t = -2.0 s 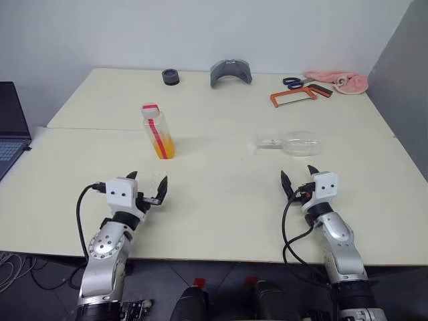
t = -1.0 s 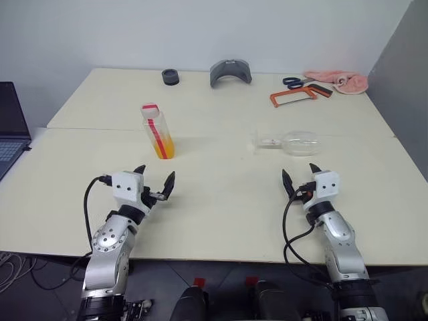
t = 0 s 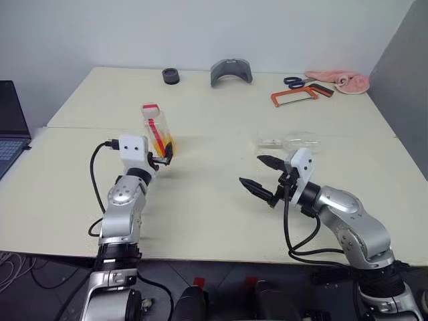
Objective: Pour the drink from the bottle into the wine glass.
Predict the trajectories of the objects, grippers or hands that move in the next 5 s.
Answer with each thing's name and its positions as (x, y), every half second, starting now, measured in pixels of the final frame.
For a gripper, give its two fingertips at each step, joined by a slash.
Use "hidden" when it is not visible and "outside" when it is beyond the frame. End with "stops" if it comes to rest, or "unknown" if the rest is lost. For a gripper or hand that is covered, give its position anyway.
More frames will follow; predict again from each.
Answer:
clear juice bottle with red stripe: (158, 133) (158, 133) (158, 133) (158, 133) (159, 133) (185, 140) (220, 162) (236, 175) (243, 180) (244, 181) (247, 179)
white bottle cap with red stripe: (150, 110) (150, 110) (150, 110) (150, 110) (152, 109) (179, 116) (218, 139) (238, 154) (246, 161) (248, 162) (250, 159)
left gripper: (142, 140)/(171, 142) (143, 124)/(173, 124) (143, 118)/(173, 118) (144, 118)/(173, 118) (146, 119)/(168, 118) (173, 123)/(194, 126) (221, 143)/(234, 154) (244, 161)/(251, 175) (253, 168)/(257, 184) (255, 169)/(259, 183) (258, 165)/(262, 180)
right gripper: (239, 178)/(257, 156) (229, 179)/(245, 155) (225, 176)/(242, 152) (225, 176)/(242, 151) (224, 175)/(242, 151) (227, 170)/(245, 144) (235, 167)/(253, 140) (231, 169)/(250, 143) (231, 167)/(247, 146) (236, 168)/(244, 150) (238, 168)/(248, 146)

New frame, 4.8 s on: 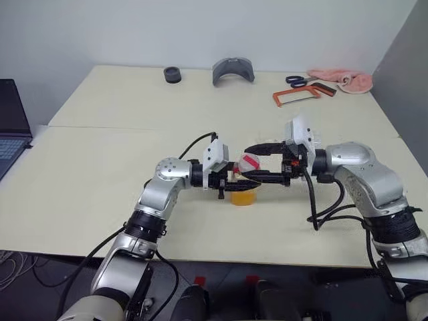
clear juice bottle with red stripe: (245, 182) (248, 174) (250, 172) (249, 175) (246, 171) (244, 168) (244, 169) (244, 173) stops
white bottle cap with red stripe: (249, 162) (252, 154) (254, 152) (253, 155) (250, 151) (248, 148) (245, 149) (245, 153) stops
left gripper: (257, 169)/(261, 184) (259, 160)/(264, 175) (261, 158)/(265, 172) (261, 162)/(264, 177) (258, 157)/(262, 171) (255, 154)/(260, 168) (255, 157)/(259, 171) (256, 161)/(259, 176) stops
right gripper: (241, 174)/(244, 150) (234, 160)/(253, 139) (235, 149)/(254, 136) (236, 156)/(245, 142) (235, 161)/(251, 141) (231, 156)/(255, 137) (230, 155)/(246, 138) (231, 161)/(239, 141) (229, 159)/(244, 135) (229, 158)/(249, 132) (237, 158)/(256, 134)

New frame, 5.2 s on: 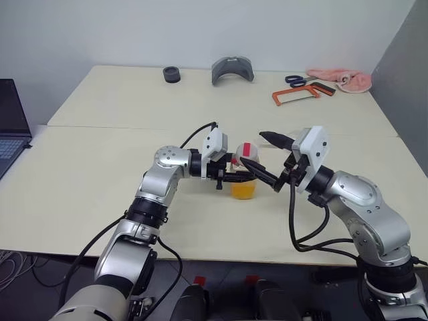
white bottle cap with red stripe: (247, 152) (243, 152) (243, 153) (244, 153) (244, 153) (245, 153) (245, 153) (245, 153) (244, 152) (245, 148) (286, 140)
right gripper: (240, 158)/(259, 133) (253, 159)/(273, 134) (247, 160)/(266, 136) (236, 161)/(254, 135) (231, 159)/(250, 134) (233, 157)/(253, 133) (233, 159)/(253, 135) (232, 160)/(249, 138) (233, 158)/(247, 140) (234, 154)/(246, 137) (275, 142)/(290, 132)

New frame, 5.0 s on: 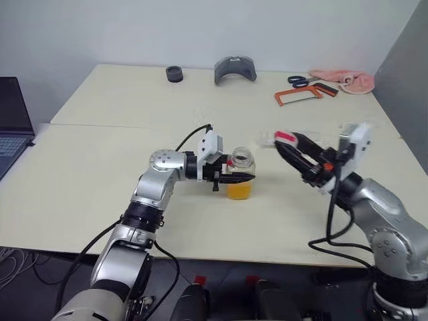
clear juice bottle with red stripe: (240, 174) (227, 163) (198, 145) (149, 130) (146, 128) (142, 128) (142, 128) (142, 128) (136, 130) stops
white bottle cap with red stripe: (286, 140) (325, 193) (324, 199) hidden hidden hidden (319, 197) hidden hidden (314, 194) (314, 194)
clear wine glass: (288, 143) (288, 143) (290, 143) (295, 143) (290, 141) (286, 141) (286, 141) (286, 141) (278, 140) (278, 140) (263, 130)
left gripper: (252, 162)/(255, 177) (236, 149)/(242, 161) (199, 129)/(212, 138) (138, 114)/(158, 117) (130, 116)/(160, 120) (134, 127)/(165, 132) (139, 146)/(167, 154) (177, 170)/(195, 187) (187, 165)/(203, 183) stops
right gripper: (275, 142)/(290, 132) (315, 193)/(335, 188) (286, 190)/(310, 179) (209, 169)/(228, 146) (200, 163)/(219, 141) (207, 173)/(225, 152) (226, 182)/(243, 168) (265, 146)/(273, 156) (258, 127)/(265, 142) (261, 134)/(264, 141) (249, 140)/(254, 139)

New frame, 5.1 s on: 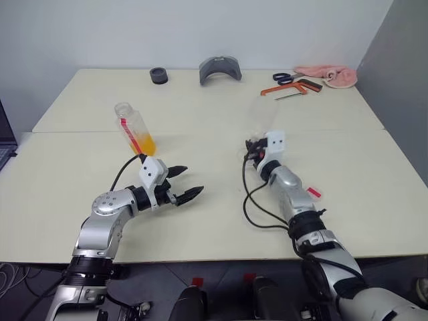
clear juice bottle with red stripe: (136, 130) (132, 132) (133, 132) (134, 131) (134, 131) (137, 131) (142, 129) (144, 128) (144, 128) (143, 128) (148, 124)
clear wine glass: (259, 128) (239, 135) (223, 136) (219, 138) (215, 139) (217, 139) (221, 139) stops
left gripper: (188, 167)/(204, 187) (170, 170)/(188, 187) (161, 160)/(182, 177) (157, 146)/(180, 165) (154, 132)/(178, 154) (156, 138)/(180, 158) (144, 151)/(170, 163) (130, 147)/(158, 154) (128, 135)/(156, 141) (130, 127)/(154, 133) (136, 119)/(157, 124)
right gripper: (246, 141)/(251, 139) (229, 147)/(235, 145) (212, 150)/(222, 146) (206, 156)/(221, 147) (200, 161)/(220, 148) (210, 171)/(228, 155) (222, 187)/(237, 164) (223, 195)/(237, 167) (220, 194)/(235, 166) (217, 190)/(233, 162) (217, 182)/(235, 154)

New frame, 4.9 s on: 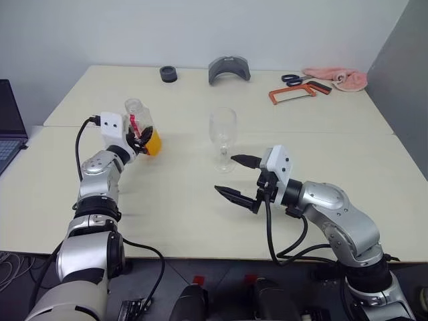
clear juice bottle with red stripe: (143, 127) (167, 113) (192, 97) (192, 95) (197, 87) (200, 84) (199, 82) (198, 79) (198, 76) (196, 72) (196, 71)
left gripper: (131, 121)/(152, 126) (156, 109)/(176, 114) (189, 85)/(204, 102) (199, 82)/(202, 102) (205, 75)/(203, 95) (208, 72)/(205, 92) (207, 70)/(204, 90) (206, 68)/(203, 88) (204, 66)/(202, 86) (203, 62)/(200, 82) (203, 61)/(200, 81)
right gripper: (214, 186)/(231, 157) (230, 168)/(250, 142) (251, 152)/(271, 129) (250, 152)/(270, 129) (247, 153)/(267, 130) (246, 155)/(266, 132) (255, 154)/(274, 130) (249, 159)/(268, 134) (244, 163)/(262, 139) stops

